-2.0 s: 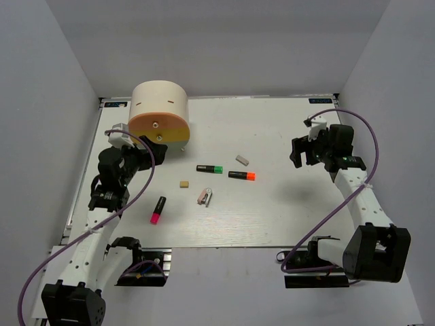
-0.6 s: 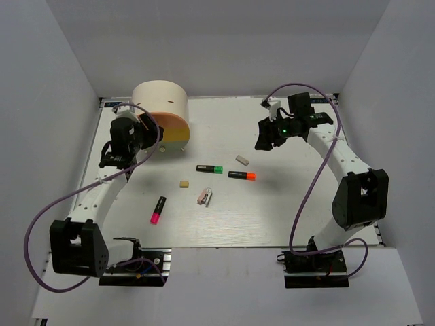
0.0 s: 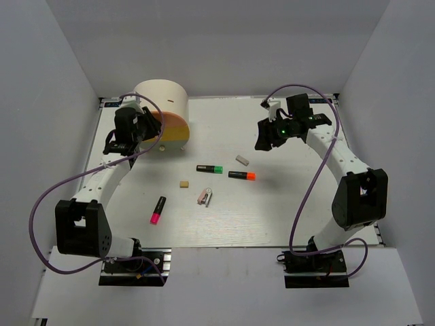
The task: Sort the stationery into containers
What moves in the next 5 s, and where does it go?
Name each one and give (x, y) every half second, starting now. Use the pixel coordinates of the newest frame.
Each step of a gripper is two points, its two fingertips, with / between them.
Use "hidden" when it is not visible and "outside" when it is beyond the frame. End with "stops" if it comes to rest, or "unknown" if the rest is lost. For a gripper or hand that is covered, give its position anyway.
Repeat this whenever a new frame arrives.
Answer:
green-capped highlighter: (209, 169) (209, 169) (209, 169) (209, 169) (209, 169) (210, 168) (203, 150) (177, 90) (172, 103) (160, 115) (160, 119)
orange drawer: (158, 120) (158, 121) (155, 129) stops
robot's left gripper: (153, 125)/(159, 123) (154, 126)/(158, 124) (149, 139)/(159, 136) (142, 148)/(161, 143) (145, 180)/(162, 173) (148, 187)/(165, 179) (152, 194)/(168, 186) (154, 198)/(169, 190) stops
robot's right gripper: (255, 148)/(264, 143) (255, 150)/(264, 146) (251, 154)/(261, 146) (235, 169)/(238, 155) (214, 178)/(216, 164) (209, 173)/(211, 163) (208, 165)/(209, 160) (175, 87)/(177, 80) (171, 107)/(172, 102) (160, 116)/(161, 110) (160, 121)/(161, 115)

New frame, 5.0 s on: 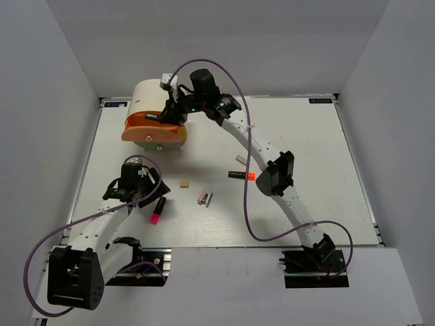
robot's left gripper: (154, 198)/(169, 190) (155, 199)/(170, 191) (155, 199)/(170, 191) (156, 197)/(171, 189) (158, 195)/(172, 188) (159, 193)/(174, 187) (160, 193)/(175, 187) (161, 193)/(176, 188) (161, 192)/(176, 187) (156, 190)/(171, 186) (156, 203)/(171, 199)
robot's right gripper: (159, 121)/(161, 115) (159, 122)/(160, 114) (160, 115)/(162, 106) (187, 105)/(191, 97) (216, 104)/(221, 97) (229, 104)/(234, 97) (242, 101)/(247, 94) (249, 131)/(253, 123) (255, 157)/(260, 149) (257, 168)/(265, 159) (255, 164)/(264, 156)

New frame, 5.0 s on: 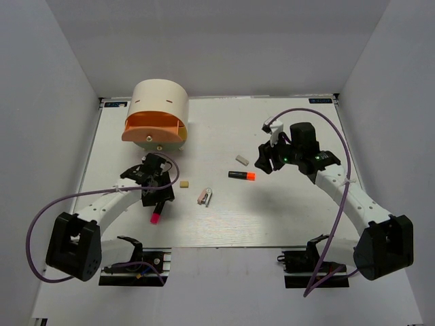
pink-capped highlighter: (158, 210) (165, 207) (171, 205) (191, 149) (175, 116) (161, 109) (157, 116) (168, 126) (163, 128) stops
robot's left gripper: (156, 203)/(171, 199) (156, 207)/(166, 205) (169, 200)/(175, 198) (189, 140)/(195, 140) (168, 109)/(173, 105) (152, 105)/(157, 100) (145, 111)/(153, 104) (143, 111)/(159, 99) (144, 114)/(165, 106) (151, 165)/(171, 158) (152, 168)/(172, 162)
robot's right gripper: (255, 164)/(264, 156) (254, 167)/(264, 159) (255, 166)/(262, 159) (257, 164)/(257, 164) (257, 163)/(257, 163) (256, 162)/(257, 162) (255, 163)/(257, 161) (255, 165)/(259, 160) (250, 177)/(258, 166) (248, 187)/(254, 174) (245, 181)/(250, 168)

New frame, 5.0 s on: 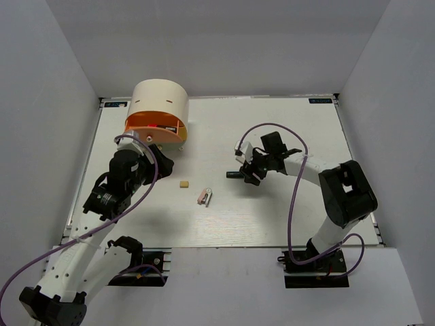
orange-capped highlighter: (240, 175) (239, 175) (237, 170) (225, 143) (207, 127) (189, 119) (172, 117) (165, 111) (162, 112) (159, 114) (156, 117)
robot's left gripper: (152, 168)/(172, 162) (153, 170)/(172, 163) (153, 171)/(173, 164) (153, 172)/(173, 165) (152, 173)/(171, 166) (151, 176)/(170, 168) (149, 178)/(168, 170) (148, 178)/(167, 170) (147, 181)/(166, 172) stops
robot's right gripper: (245, 181)/(250, 168) (242, 181)/(245, 171) (242, 178)/(243, 173) (227, 145)/(230, 140) (211, 132)/(213, 126) (192, 124)/(194, 119) (175, 123)/(177, 117) (168, 116)/(170, 111) (165, 118)/(167, 113) (163, 120)/(165, 115) (159, 123)/(161, 117)

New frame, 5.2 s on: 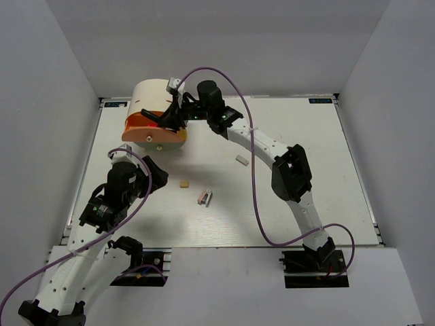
orange-capped highlighter: (155, 118) (156, 120) (162, 124) (163, 126) (163, 126) (163, 123) (162, 117) (162, 115) hidden hidden hidden
orange drawer: (153, 130) (153, 130) (153, 130) (153, 130) (153, 130) (154, 128) (155, 123) (155, 120) stops
robot's left gripper: (147, 183)/(166, 174) (147, 182)/(166, 173) (147, 182)/(166, 173) (147, 179)/(166, 170) (155, 170)/(163, 167) (150, 145)/(164, 141) (150, 137)/(162, 133) (154, 133)/(165, 128) (155, 132)/(165, 127) (154, 160)/(165, 153) (151, 148)/(158, 141)
robot's right gripper: (159, 123)/(160, 118) (159, 125)/(161, 120) (159, 126)/(162, 118) (162, 115)/(164, 107) (206, 130)/(206, 130) (241, 167)/(243, 164) (249, 171)/(251, 168) (251, 171)/(253, 169) stops

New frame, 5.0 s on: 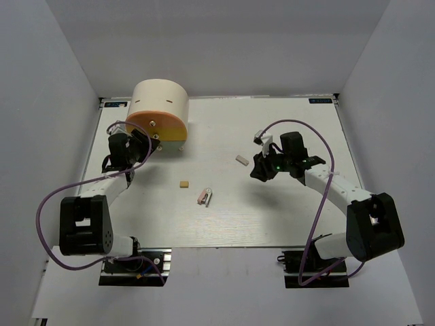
grey-white eraser: (242, 160) (242, 160) (242, 160) (242, 160) (242, 160) (242, 160) (242, 160) (242, 161) (240, 159) (211, 129) (182, 134)
robot's left gripper: (152, 147)/(159, 141) (153, 143)/(159, 136) (153, 137)/(158, 132) (155, 136)/(158, 133) (155, 146)/(157, 144) (150, 156)/(161, 147) (141, 165)/(155, 158) (143, 177)/(157, 169) (145, 181)/(159, 173) stops
robot's right gripper: (251, 174)/(255, 169) (251, 174)/(255, 169) (251, 175)/(255, 170) (250, 174)/(255, 170) (249, 172)/(254, 167) (246, 162)/(252, 155) (240, 163)/(248, 155) (240, 163)/(248, 155) (240, 163)/(242, 160) (210, 131)/(211, 128) (182, 137)/(182, 133)

